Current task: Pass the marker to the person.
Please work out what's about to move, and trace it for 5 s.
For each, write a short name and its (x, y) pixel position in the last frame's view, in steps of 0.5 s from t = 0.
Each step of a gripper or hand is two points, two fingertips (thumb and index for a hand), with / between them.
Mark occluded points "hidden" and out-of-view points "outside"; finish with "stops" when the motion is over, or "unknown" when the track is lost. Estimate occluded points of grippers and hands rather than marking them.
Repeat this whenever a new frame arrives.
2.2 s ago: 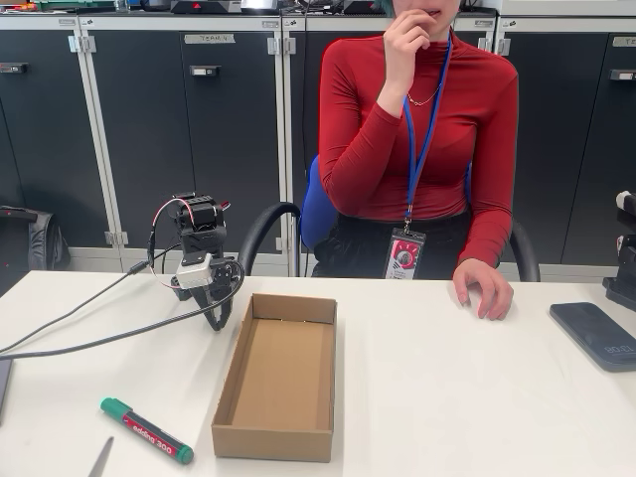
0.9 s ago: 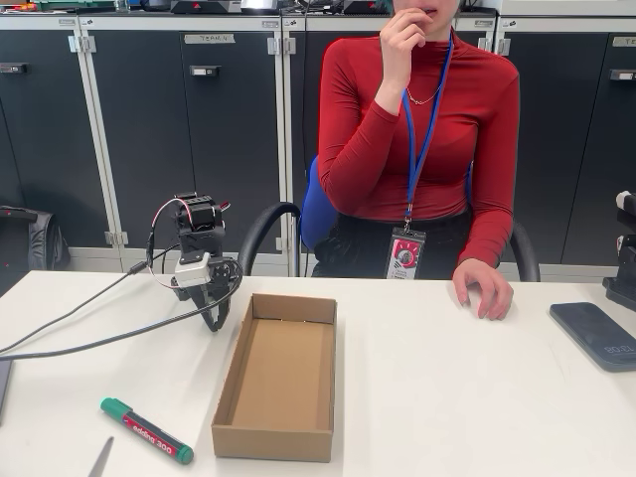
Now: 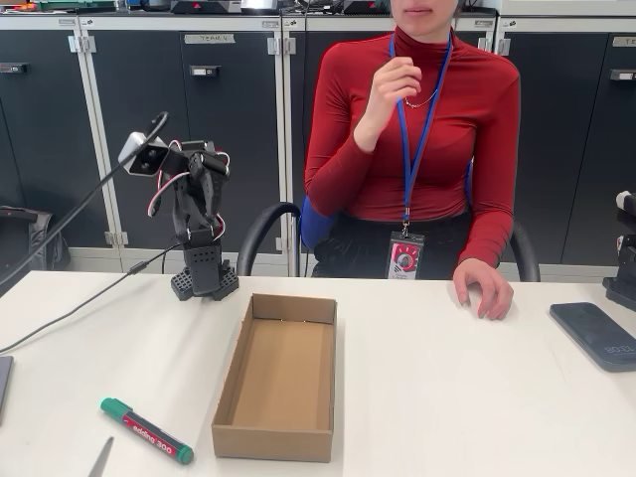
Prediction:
hand on the left: (413, 82)/(421, 77) (386, 164)/(384, 165) (359, 246)/(347, 253) (345, 282)/(331, 291) (341, 285)/(330, 296) stops
hand on the right: (463, 303)/(481, 316) (468, 273)/(464, 292) (474, 243)/(448, 269) (483, 234)/(444, 264) (493, 239)/(446, 272) (484, 239)/(436, 277) (488, 242)/(440, 281) (485, 251)/(439, 290) (488, 255)/(442, 293) stops
gripper: (222, 227)/(222, 226) (196, 201)/(197, 200) (219, 276)/(219, 276) (181, 294)/(181, 294) (160, 335)/(164, 335) (167, 355)/(187, 352) (135, 379)/(161, 375) (140, 385)/(169, 377) (143, 394)/(169, 386) (104, 421)/(134, 414) (107, 434)/(137, 426)

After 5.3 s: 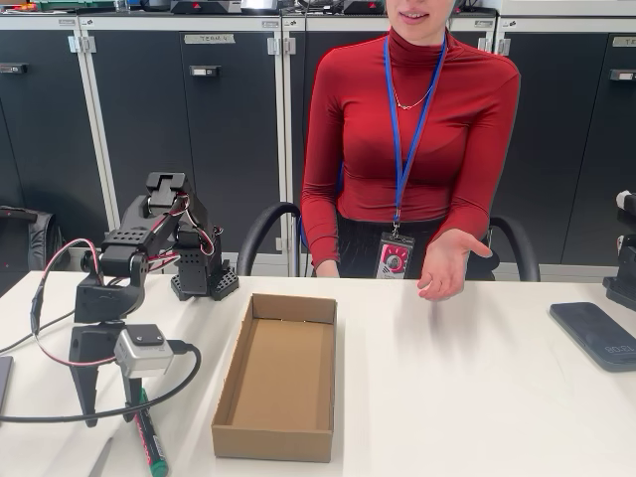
green marker: (148, 432) (151, 431) (166, 427) (160, 426) (160, 426) (158, 427) (154, 431) (149, 435) (146, 436) (151, 423) (166, 370)
gripper: (106, 430)/(137, 424) (125, 449)/(156, 443) (143, 444)/(173, 439) (166, 422)/(195, 417) (180, 417)/(207, 410) (173, 416)/(200, 409) (152, 422)/(180, 414) (138, 440)/(167, 433) (139, 449)/(162, 443) (149, 436)/(160, 433) (167, 371)/(178, 369)

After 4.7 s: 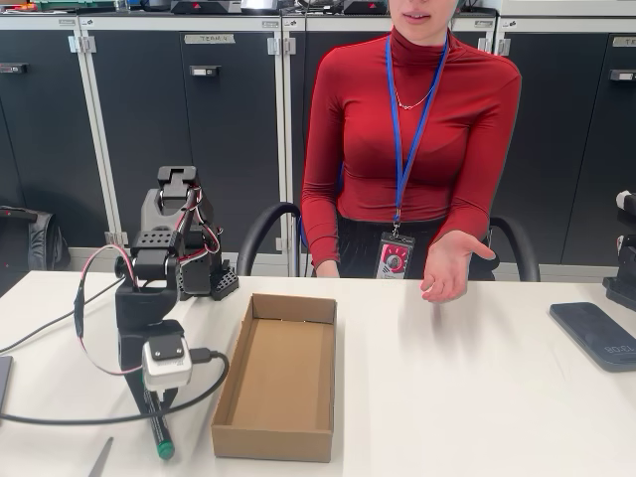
green marker: (155, 414) (173, 341) (217, 272) (302, 208) (386, 145) (408, 161) (401, 185) (396, 195) (425, 214) (464, 236) (479, 239)
hand on the right: (494, 256)/(448, 296) (488, 259)/(442, 299) (484, 258)/(436, 296) (480, 248)/(431, 287) (477, 238)/(425, 277) (456, 211)/(412, 239) (450, 206)/(406, 231) (447, 210)/(403, 235) (455, 221)/(431, 244) (466, 234)/(467, 254) (478, 233)/(480, 255)
gripper: (157, 418)/(167, 415) (171, 343)/(182, 341) (216, 279)/(227, 278) (303, 181)/(313, 177) (393, 145)/(397, 138) (411, 154)/(414, 145) (403, 182)/(407, 175) (394, 196)/(399, 190) (397, 193)/(407, 181) (400, 190)/(419, 165) (400, 190)/(419, 164)

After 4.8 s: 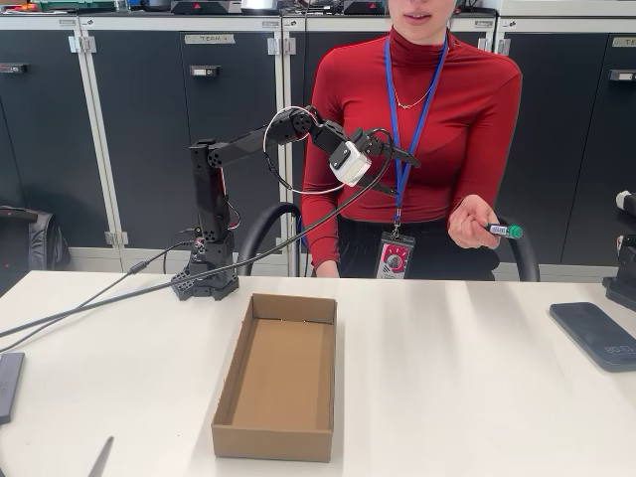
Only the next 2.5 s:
green marker: (491, 228) (460, 255) (386, 324) (365, 363) (363, 368) (363, 368)
hand on the right: (488, 221)/(494, 243) (464, 251)/(459, 272) (379, 310)/(392, 337) (355, 355)/(376, 364) (366, 335)/(384, 343) (404, 278)/(409, 289)

